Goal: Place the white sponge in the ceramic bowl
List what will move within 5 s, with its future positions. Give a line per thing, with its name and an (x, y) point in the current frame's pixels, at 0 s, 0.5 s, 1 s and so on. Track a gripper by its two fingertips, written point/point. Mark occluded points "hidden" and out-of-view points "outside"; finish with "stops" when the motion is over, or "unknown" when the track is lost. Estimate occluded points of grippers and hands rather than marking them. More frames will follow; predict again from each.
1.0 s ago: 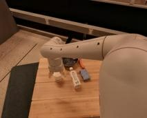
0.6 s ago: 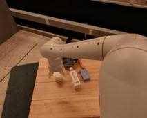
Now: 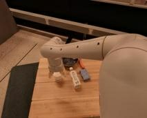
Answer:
robot's right gripper: (51, 79)/(65, 77) (51, 79)/(65, 77) (51, 79)/(65, 77) (57, 71)/(71, 68) (68, 59)/(82, 56) (70, 62)/(85, 59) (83, 65)/(97, 66) (84, 65)/(96, 66) (83, 70)/(95, 71) (83, 69)/(95, 70) (82, 69)/(93, 69)

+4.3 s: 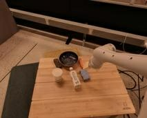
blue-gray sponge: (85, 75) (85, 75) (85, 75) (85, 75) (85, 75) (86, 75) (86, 69) (83, 60) (76, 58) (70, 60) (70, 61)
robot's right gripper: (83, 70)/(95, 71) (83, 68)/(94, 68) (79, 73)/(90, 72) (79, 75)/(89, 73) (80, 76)/(89, 74) (83, 75)/(85, 75) (85, 68)/(85, 68) (81, 59)/(82, 58) (73, 56)/(74, 56) (68, 60)/(68, 60) (66, 61)/(69, 60)

